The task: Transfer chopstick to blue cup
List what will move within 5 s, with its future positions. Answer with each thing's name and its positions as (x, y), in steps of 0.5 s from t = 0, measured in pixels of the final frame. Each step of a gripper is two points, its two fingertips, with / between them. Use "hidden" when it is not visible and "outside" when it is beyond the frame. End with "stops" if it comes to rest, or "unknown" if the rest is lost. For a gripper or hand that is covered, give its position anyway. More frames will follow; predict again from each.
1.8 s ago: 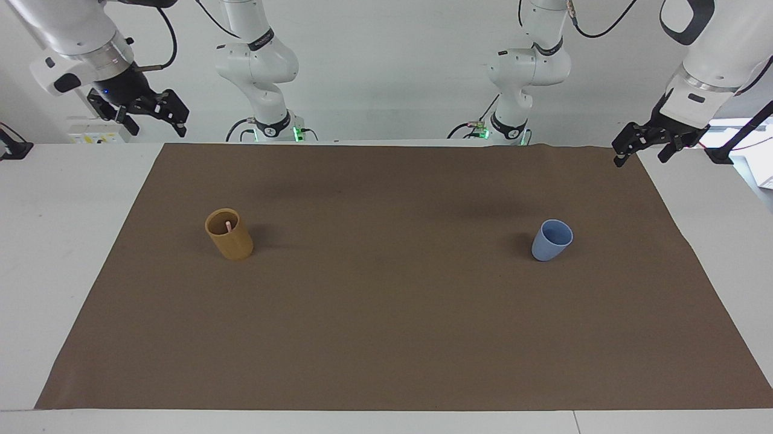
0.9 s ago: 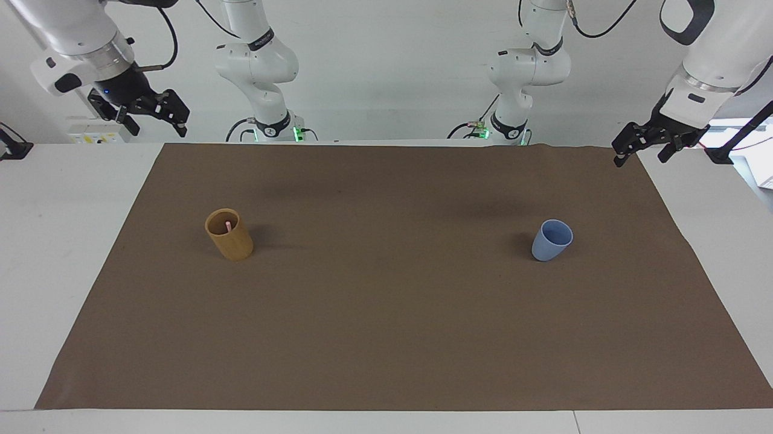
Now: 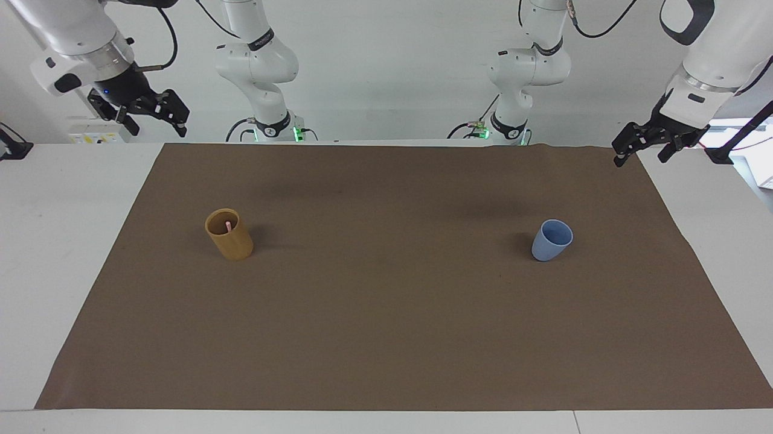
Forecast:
blue cup: (552, 240) (552, 240) (552, 240) (552, 240) (544, 243) (481, 247) (425, 249) (419, 248) (425, 245) stops
robot's left gripper: (621, 163)/(662, 158) (614, 174)/(655, 169) (581, 216)/(614, 210) (552, 233)/(582, 227) (561, 235)/(567, 234) (491, 239)/(492, 238) (427, 245)/(428, 245) (433, 241)/(435, 240) (433, 243)/(447, 237) (447, 229)/(478, 217) (549, 199)/(585, 188)
robot's right gripper: (138, 132)/(182, 134) (138, 132)/(182, 134) (138, 132)/(182, 134) (138, 132)/(182, 134) (138, 132)/(182, 134) (138, 132)/(182, 134) (138, 132)/(182, 134) (138, 132)/(182, 134) (141, 131)/(185, 133) (142, 132)/(186, 133) (171, 167)/(218, 159)

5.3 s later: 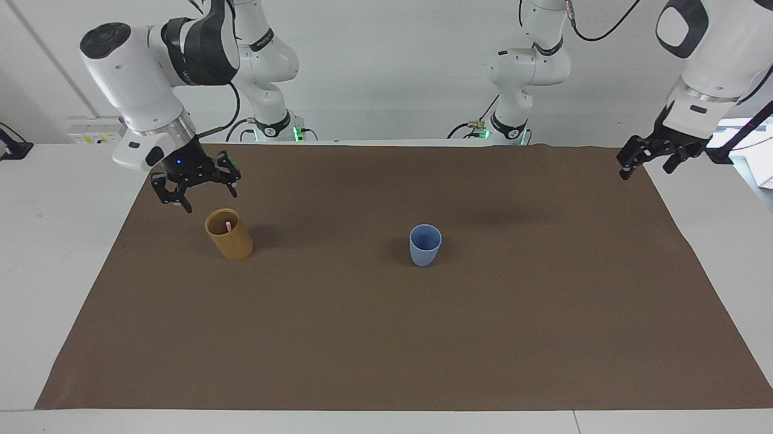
pink chopstick: (234, 237) (234, 237) (234, 237) (234, 237) (234, 237) (234, 237) (224, 215) (243, 184) (344, 198) (409, 217) (414, 222)
robot's right gripper: (192, 210)/(234, 196) (206, 236)/(243, 224) (216, 238)/(243, 229) (221, 234)/(242, 226) (223, 233)/(239, 227) (228, 231)/(235, 229) (220, 220)/(224, 219) (225, 168)/(229, 167) (338, 199)/(342, 198) (416, 215)/(419, 215) (407, 221)/(411, 221)

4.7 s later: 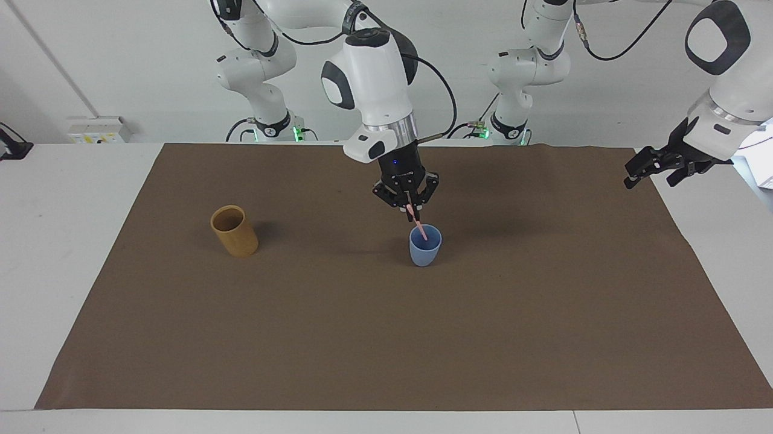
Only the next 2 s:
pink chopstick: (418, 223) (412, 222) (417, 241) (418, 247) (418, 247)
robot's right gripper: (412, 221)/(415, 220) (406, 219)/(410, 219) (398, 218)/(421, 215) (340, 208)/(384, 205) (167, 143)/(213, 146)

